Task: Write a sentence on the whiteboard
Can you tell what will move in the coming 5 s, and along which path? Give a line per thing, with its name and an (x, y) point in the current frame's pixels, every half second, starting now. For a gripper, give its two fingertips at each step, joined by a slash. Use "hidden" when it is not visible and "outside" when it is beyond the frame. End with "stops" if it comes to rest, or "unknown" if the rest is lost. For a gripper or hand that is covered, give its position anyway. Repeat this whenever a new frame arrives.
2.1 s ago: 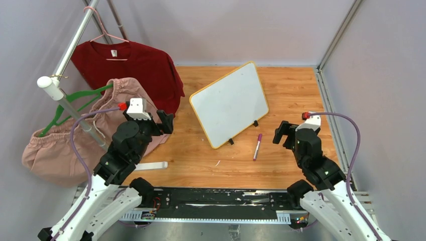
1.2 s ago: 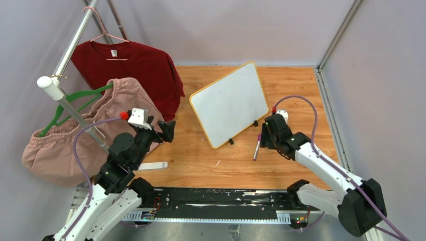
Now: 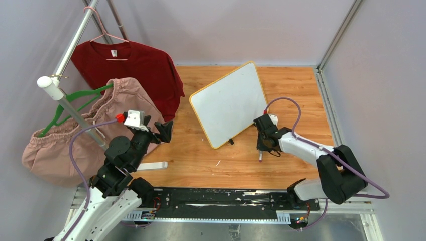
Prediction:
white marker pen: (261, 148) (258, 147) (251, 142) (239, 138) (219, 134) (212, 131) (211, 132) (210, 133) (207, 133) (206, 134) (211, 137)
magenta marker cap: hidden hidden hidden (234, 124) (213, 121) (206, 115) (204, 116) (202, 117) (199, 117) (197, 117) (195, 115)
robot's left gripper: (151, 116)/(172, 119) (151, 116)/(172, 120) (162, 116)/(180, 121) (192, 112)/(201, 119) (199, 113)/(207, 120) (204, 116)/(209, 120) (205, 116)/(208, 119) (207, 117)/(208, 117) (204, 118)/(204, 118) (201, 118)/(202, 118) (202, 122)/(202, 123)
robot's right gripper: (260, 148)/(262, 148) (261, 151)/(262, 151) (257, 145)/(259, 145) (235, 139)/(236, 138) (217, 135)/(218, 133) (211, 130)/(211, 129) (209, 131)/(210, 130) (208, 133)/(209, 131) (203, 136)/(211, 126) (199, 133)/(201, 131) (204, 139)/(204, 139)

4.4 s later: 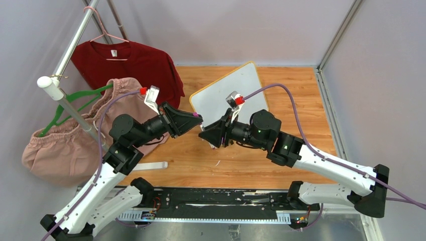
white marker pen: (206, 134) (211, 137) (216, 139) (225, 141) (256, 139) (261, 138) (263, 138) (263, 138) (263, 138) (266, 139) (272, 139)
magenta marker cap: (197, 117) (195, 116) (193, 114) (190, 116) (187, 132) hidden (190, 152) (191, 152) (192, 152) (192, 152) hidden
robot's left gripper: (202, 118)/(202, 118) (201, 121)/(201, 122) (202, 123)/(202, 123) (194, 109)/(195, 110) (189, 133)/(190, 133) (186, 151)/(187, 151) (189, 152)/(190, 152) (189, 153)/(193, 152) (188, 153)/(194, 152) (189, 152)/(198, 152) (216, 150)/(226, 154)
robot's right gripper: (199, 134)/(203, 129) (203, 138)/(203, 138) (206, 139)/(206, 139) (217, 141)/(217, 141) (252, 136)/(252, 136) (257, 137)/(257, 137) (260, 138)/(260, 137) (261, 138)/(261, 137) (260, 138)/(261, 137) (263, 137)/(263, 137) (270, 137)/(270, 137)

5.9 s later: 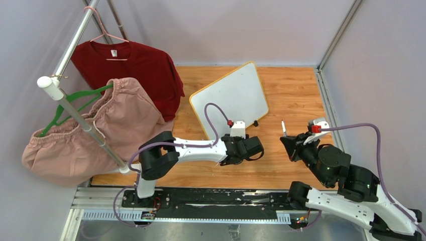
yellow-framed whiteboard: (230, 105) (230, 105) (230, 104) (230, 103) (231, 100) (231, 98) (231, 98) (231, 97) (234, 97) (241, 97) (245, 98)
robot's left gripper: (232, 149)/(243, 149) (229, 146)/(240, 145) (227, 143)/(236, 142) (226, 142)/(232, 142) (222, 139)/(228, 138) (217, 139)/(227, 139) (219, 138)/(228, 137) (220, 136)/(226, 135) (222, 134)/(225, 134) (226, 133)/(229, 133) (226, 133)/(231, 133)

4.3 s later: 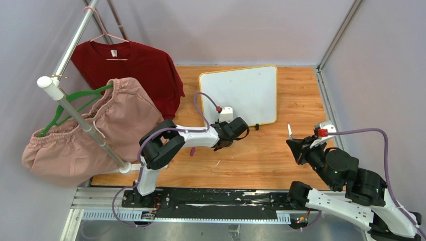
white marker pen: (292, 141) (292, 141) (278, 142) (264, 142) (240, 148) (226, 153) (226, 155) (226, 156) (224, 146) (218, 131) (212, 117)
robot's left gripper: (224, 133)/(227, 133) (227, 133)/(230, 132) (221, 138)/(230, 138) (209, 128)/(224, 134) (210, 137)/(215, 156) (219, 139)/(222, 157) (219, 138)/(220, 153) (221, 146)/(221, 151) (220, 143)/(220, 143) (206, 117)/(206, 117) (202, 112)/(202, 112)
robot's right gripper: (289, 139)/(290, 139) (289, 139)/(289, 139) (286, 138)/(287, 138) (261, 141)/(261, 141) (228, 149)/(228, 148) (220, 154)/(220, 153) (220, 157)/(220, 157) (220, 158)/(220, 157) (221, 163)/(222, 148) (218, 139)/(223, 119) (210, 122)/(214, 109)

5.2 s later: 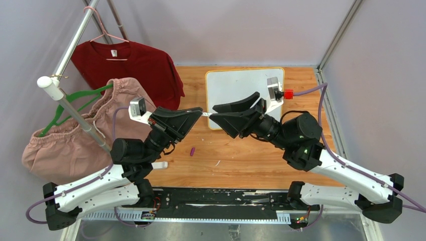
white marker pen: (211, 114) (210, 113) (210, 113) (210, 113) (210, 113) (210, 114) (210, 115) (210, 116) (212, 118) (230, 123) (250, 128)
robot's left gripper: (201, 109)/(201, 109) (200, 107)/(200, 108) (200, 107)/(200, 107) (200, 108)/(200, 108) (200, 108)/(200, 108) (200, 108)/(200, 108) (199, 108)/(199, 108) (199, 108)/(199, 108) (200, 108)/(200, 109) (193, 107)/(191, 116) (194, 111)/(210, 123)
robot's right gripper: (211, 115)/(213, 107) (208, 111)/(210, 105) (206, 114)/(209, 109) (206, 112)/(208, 110) (205, 113)/(207, 109) (205, 111)/(207, 108) (205, 112)/(206, 110) (204, 113)/(205, 110) (204, 113)/(205, 112) (228, 112)/(229, 111) (257, 121)/(258, 120)

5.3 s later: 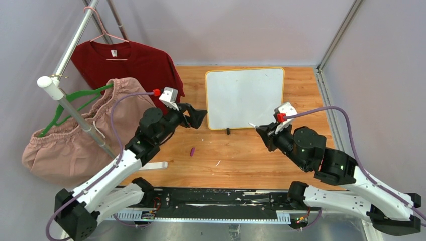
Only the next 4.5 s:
white marker pen: (262, 131) (259, 133) (250, 128) (240, 114) (233, 105) (230, 98) (226, 95) (224, 93) stops
robot's left gripper: (190, 105)/(206, 110) (198, 102)/(211, 104) (198, 102)/(207, 101) (203, 101)/(209, 101) (203, 104)/(208, 104) (206, 107)/(210, 107) stops
robot's right gripper: (257, 127)/(259, 126) (254, 129)/(255, 128) (244, 125)/(246, 125) (235, 111)/(236, 111) (229, 101)/(231, 100) (228, 95)/(229, 95) (223, 92)/(224, 91) (220, 89)/(221, 88) stops

